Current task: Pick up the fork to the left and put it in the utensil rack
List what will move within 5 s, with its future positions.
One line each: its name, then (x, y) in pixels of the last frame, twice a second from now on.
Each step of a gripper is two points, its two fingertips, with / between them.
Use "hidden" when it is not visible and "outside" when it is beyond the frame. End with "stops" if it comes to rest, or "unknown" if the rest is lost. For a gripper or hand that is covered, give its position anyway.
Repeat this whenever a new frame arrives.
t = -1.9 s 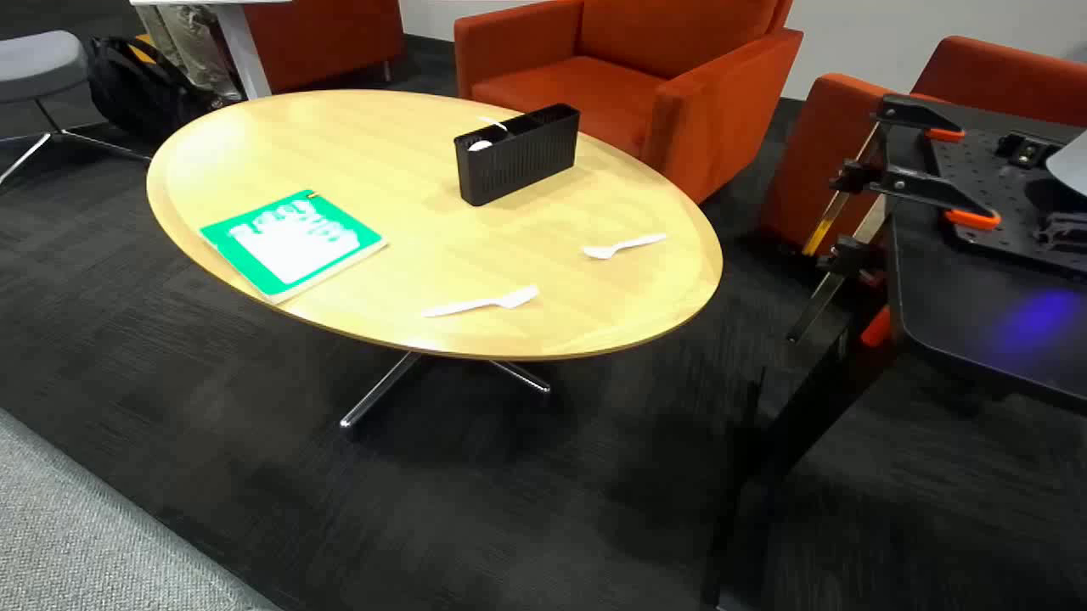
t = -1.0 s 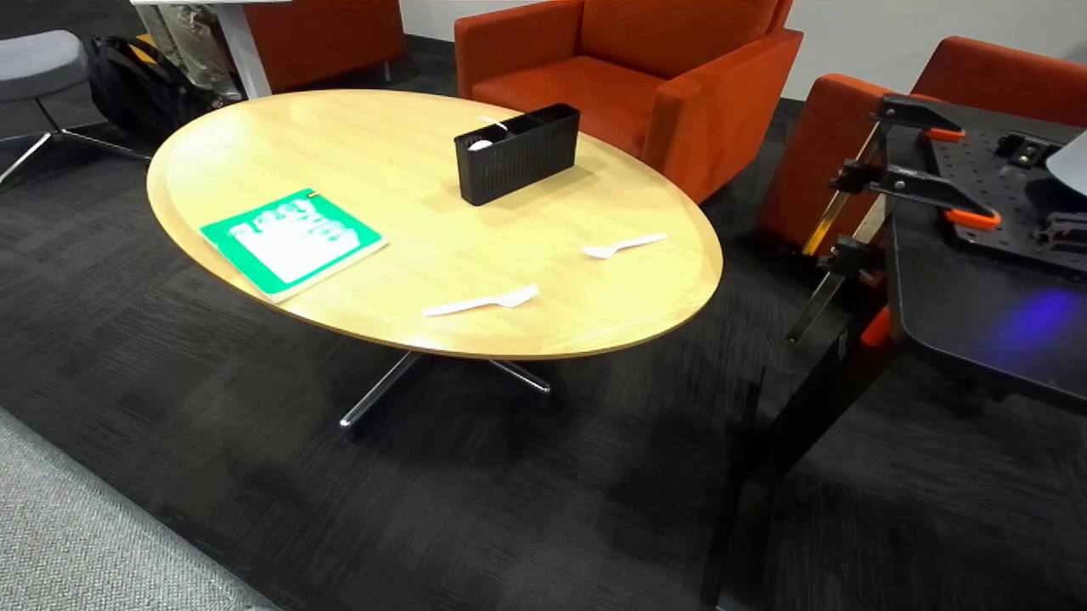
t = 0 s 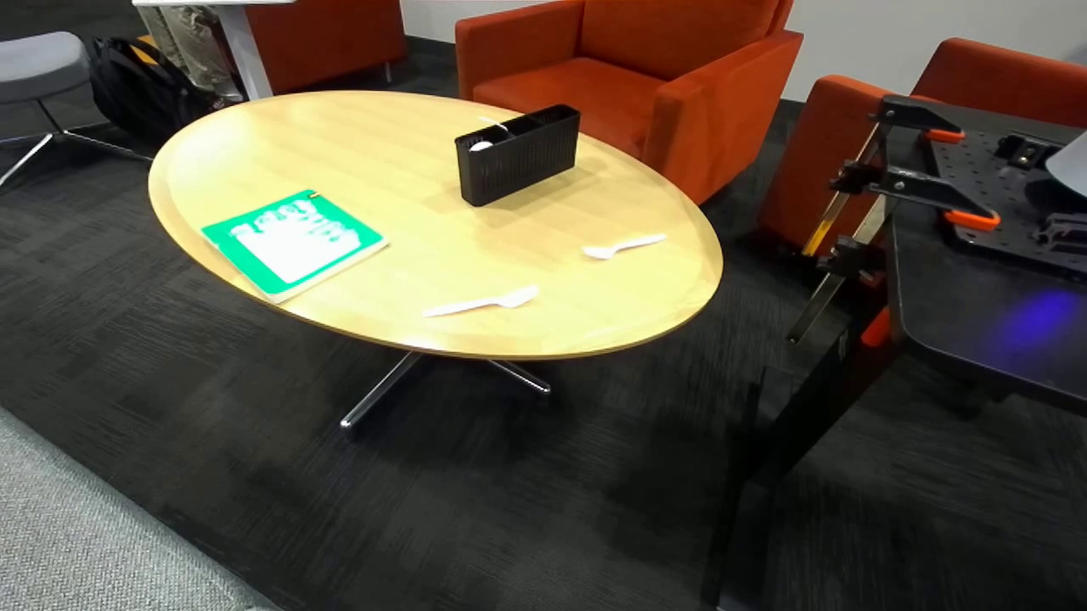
white plastic fork: (484, 302) (484, 302) (484, 302) (484, 302) (484, 302) (484, 302) (484, 302) (481, 293) (474, 273) (467, 253) (477, 132)
gripper: outside (663, 4)/(710, 8) (565, 91)/(608, 118) (503, 165)/(535, 197) (489, 221)/(515, 255) (487, 256)/(511, 293) (479, 269)/(501, 307) (482, 278)/(498, 309) (485, 291)/(490, 300) (477, 272)/(479, 276) (480, 132)/(482, 136)

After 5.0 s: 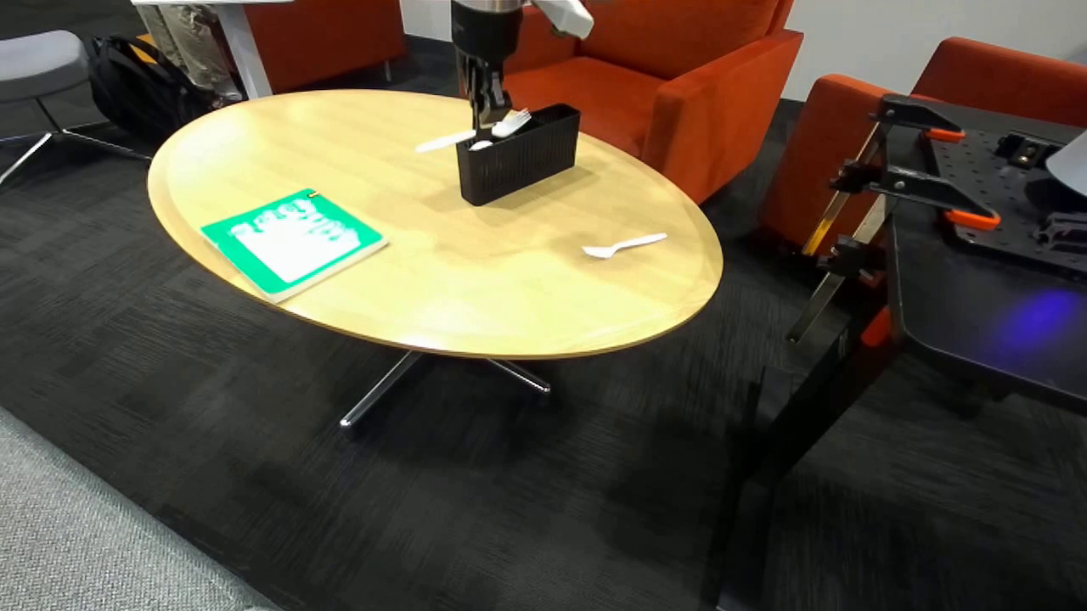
white plastic fork: (477, 132) (539, 29) (542, 25) (538, 27) (535, 30) (533, 48) (534, 75) (533, 104) (528, 129) stops
gripper: (480, 132)/(482, 136) (544, 22)/(547, 27) (546, 21)/(550, 26) (539, 24)/(544, 28) (533, 13)/(538, 16) (531, 44)/(537, 45) (533, 60)/(539, 61) (534, 79)/(539, 80) (524, 80)/(549, 86) (504, 57)/(554, 73) (499, 0)/(553, 19)

